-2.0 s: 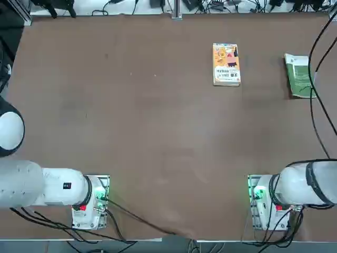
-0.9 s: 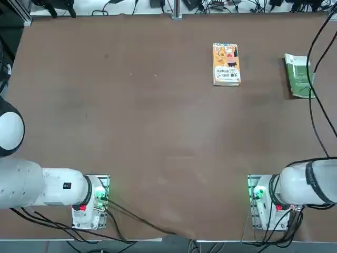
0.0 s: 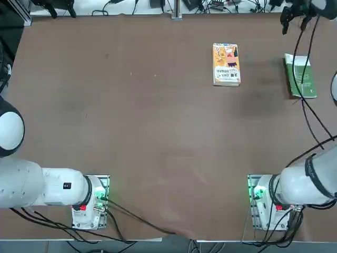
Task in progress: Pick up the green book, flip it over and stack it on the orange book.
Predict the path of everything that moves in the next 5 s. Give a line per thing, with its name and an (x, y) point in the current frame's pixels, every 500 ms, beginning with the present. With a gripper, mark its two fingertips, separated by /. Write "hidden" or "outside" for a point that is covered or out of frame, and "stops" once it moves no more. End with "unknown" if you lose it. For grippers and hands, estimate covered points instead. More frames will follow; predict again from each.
green and white book: (301, 76) (301, 76) (301, 76) (301, 76) (301, 76) (301, 76) (301, 76) (304, 74) (312, 66) (324, 47) (290, 46)
right gripper: (284, 34)/(302, 31) (276, 50)/(293, 45) (280, 65)/(289, 57) (286, 75)/(291, 65) (289, 79)/(293, 69) (292, 79)/(294, 71) (293, 77)/(294, 73) (294, 75)/(295, 72) (301, 67)/(302, 65) (314, 44)/(316, 41) (286, 38)/(288, 36)

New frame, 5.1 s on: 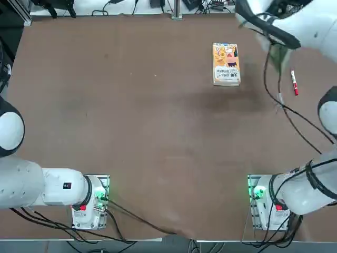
green and white book: (277, 47) (235, 50) (211, 51) (206, 52) (206, 53) (214, 55) (221, 57) (225, 60) (226, 63) (227, 65) (229, 65)
right gripper: (276, 38)/(278, 37) (236, 40)/(238, 40) (213, 43)/(215, 43) (207, 47)/(210, 48) (208, 49)/(211, 49) (217, 51)/(220, 52) (227, 54)/(230, 55) (233, 58)/(235, 59) (235, 62)/(237, 63) (236, 65)/(239, 67) (238, 66)/(240, 68)

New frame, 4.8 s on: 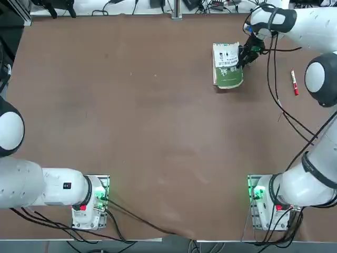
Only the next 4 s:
right gripper: (237, 66)/(239, 67) (239, 66)/(241, 69) (235, 66)/(245, 71) (237, 58)/(248, 62) (245, 39)/(258, 41) (264, 17)/(281, 15) outside (291, 10)/(311, 9) (293, 15)/(313, 14)

